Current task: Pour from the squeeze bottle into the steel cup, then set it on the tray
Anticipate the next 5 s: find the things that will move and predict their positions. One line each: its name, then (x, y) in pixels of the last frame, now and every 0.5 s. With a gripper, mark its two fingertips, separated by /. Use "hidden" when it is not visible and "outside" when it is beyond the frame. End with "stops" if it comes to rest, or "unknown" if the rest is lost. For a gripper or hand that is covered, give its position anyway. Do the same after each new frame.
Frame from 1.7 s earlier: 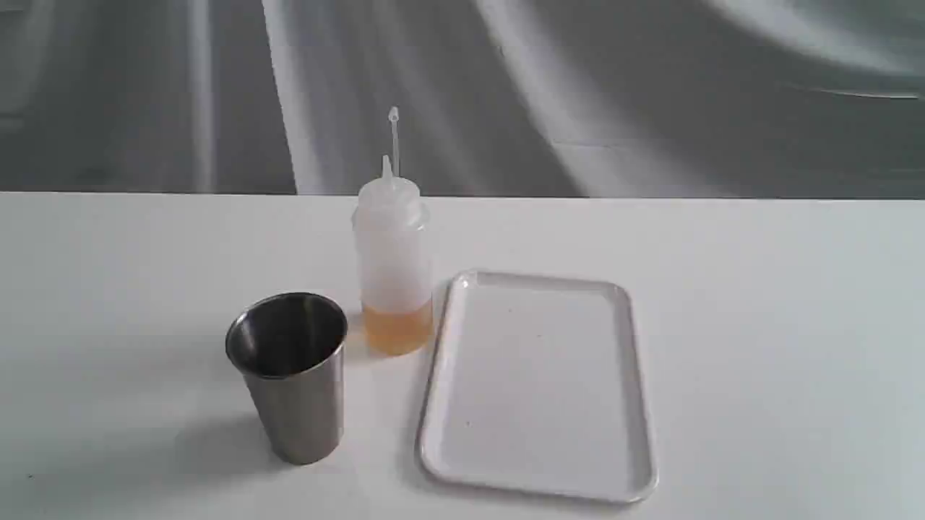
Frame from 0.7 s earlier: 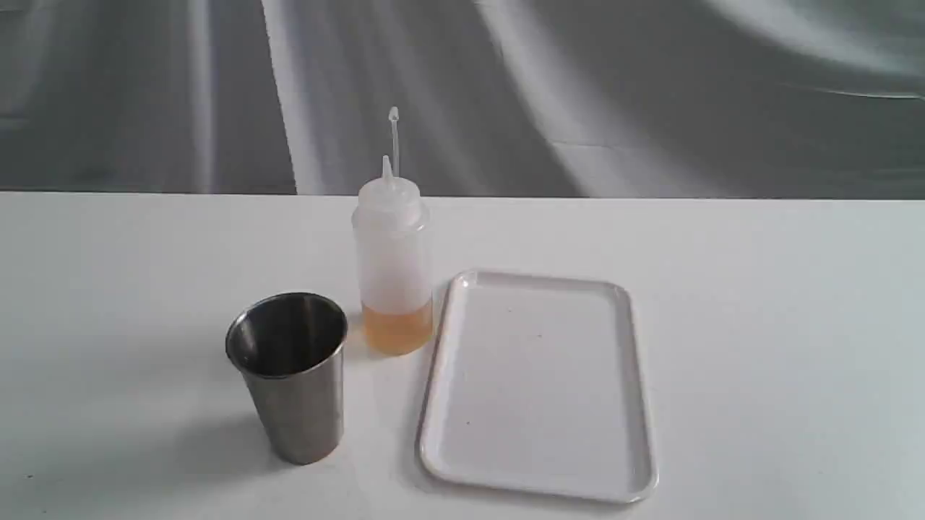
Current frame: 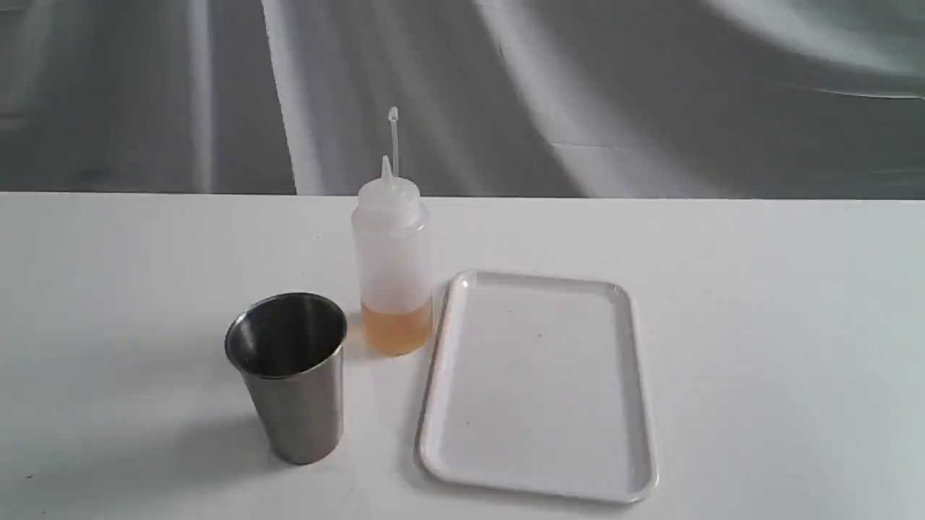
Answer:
robot's right gripper: outside outside outside outside outside (567, 3)/(567, 3) (542, 136)/(542, 136) (512, 217)/(512, 217) (492, 294)/(492, 294) (506, 273)/(508, 269) (475, 303)/(518, 247)

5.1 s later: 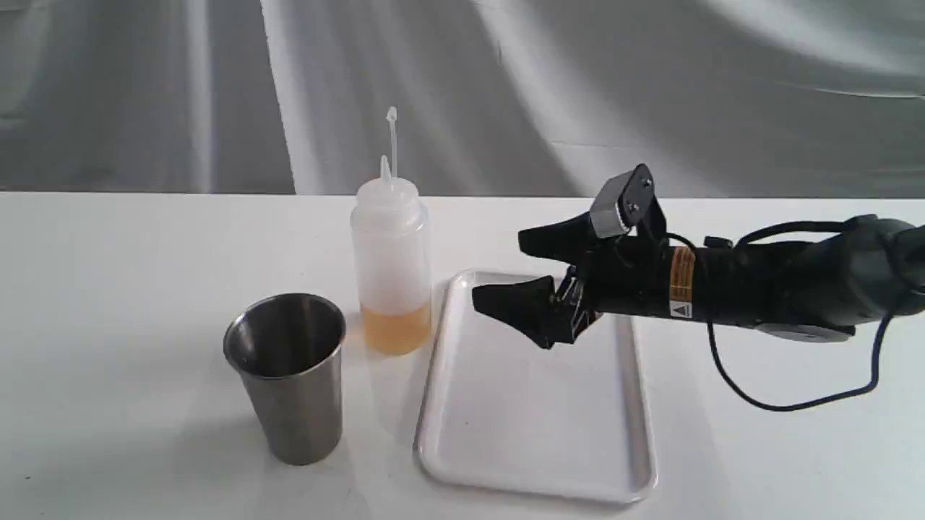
robot's right gripper: (476, 299)/(519, 244) (427, 313)/(468, 249) (389, 302)/(431, 241) (368, 318)/(411, 250) (343, 302)/(391, 237) (342, 314)/(390, 250) (343, 308)/(394, 247) (336, 310)/(387, 247) (344, 299)/(377, 253) (344, 298)/(376, 253) (347, 308)/(375, 261)

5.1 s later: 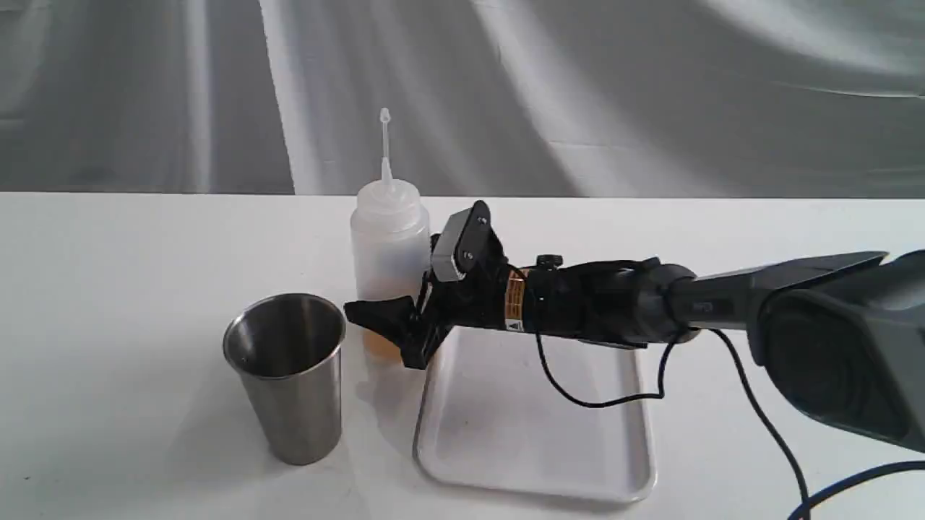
translucent squeeze bottle with amber liquid: (392, 270) (426, 241) (460, 212) (494, 200) (528, 200) (526, 242) (499, 258) (486, 255) (472, 252) (457, 242) (459, 243)
robot's right gripper: (346, 309)/(373, 261) (373, 296)/(399, 247) (398, 272)/(425, 218) (474, 205)/(522, 152) (521, 229)/(587, 168) (469, 301)/(531, 230) (493, 316)/(545, 241) (491, 303)/(523, 218) (486, 280)/(502, 194) (478, 282)/(476, 197) (480, 271)/(475, 187)

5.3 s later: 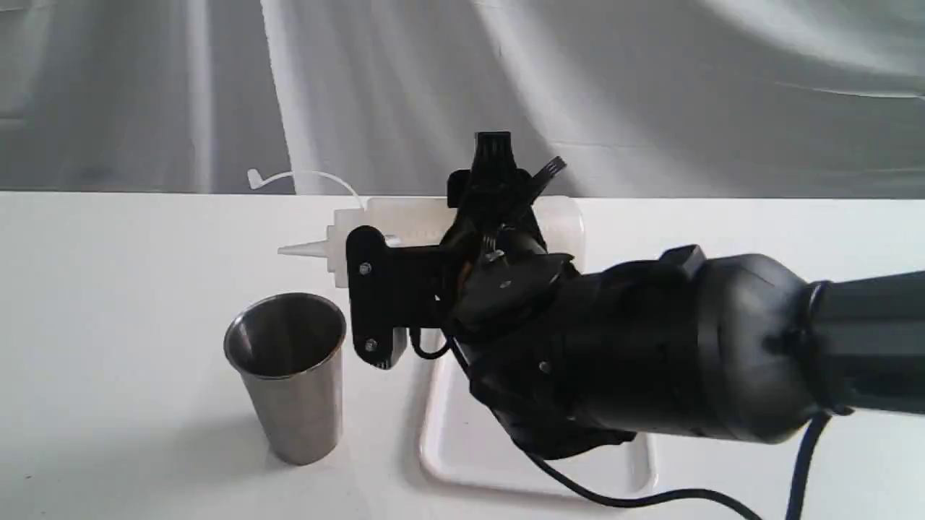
translucent squeeze bottle with amber liquid: (460, 244) (464, 223) (457, 202) (450, 201) (448, 201) (448, 201) (444, 202) (438, 205) (444, 217) (468, 195) (488, 165)
robot's right gripper: (481, 275)/(479, 190) (510, 246)/(496, 165) (496, 222)/(466, 145) (487, 214)/(443, 144) (487, 212)/(439, 145) (488, 211)/(438, 145) (484, 214)/(442, 143) (473, 223)/(450, 144) (471, 251)/(472, 169) (465, 243)/(520, 181) (456, 207)/(526, 160)

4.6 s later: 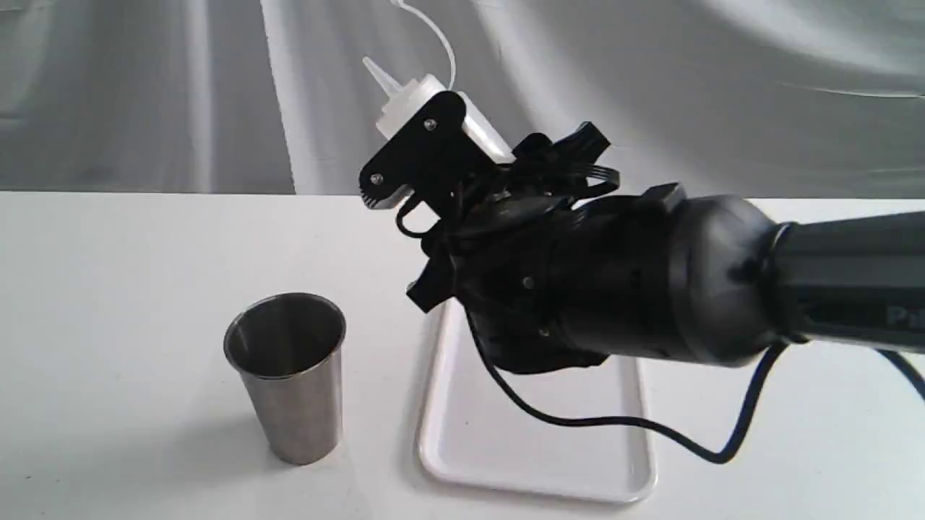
translucent squeeze bottle with amber liquid: (474, 188) (491, 159) (525, 202) (479, 177) (459, 152) (470, 165) (486, 211) (508, 222) (524, 245) (523, 278) (522, 300)
robot's right gripper: (466, 230)/(526, 172) (465, 204)/(537, 161) (488, 243)/(562, 209) (416, 225)/(489, 201) (378, 174)/(445, 144) (417, 207)/(482, 168) (427, 263)/(487, 218) (451, 246)/(514, 212) (472, 261)/(532, 231) (472, 299)/(530, 269) (472, 321)/(529, 290)

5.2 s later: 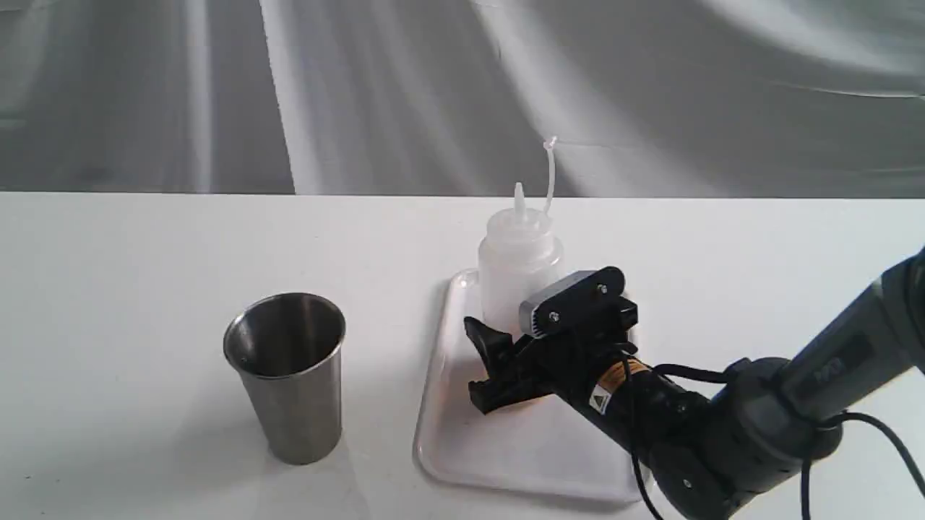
robot's right gripper: (473, 323)/(530, 293) (477, 324)/(534, 295) (476, 323)/(533, 294) (466, 325)/(544, 289) (460, 326)/(549, 288) (465, 327)/(555, 285) (487, 358)/(581, 308) (506, 359)/(607, 317) (526, 362)/(622, 312) (590, 297)/(591, 297) (607, 377)/(607, 377)

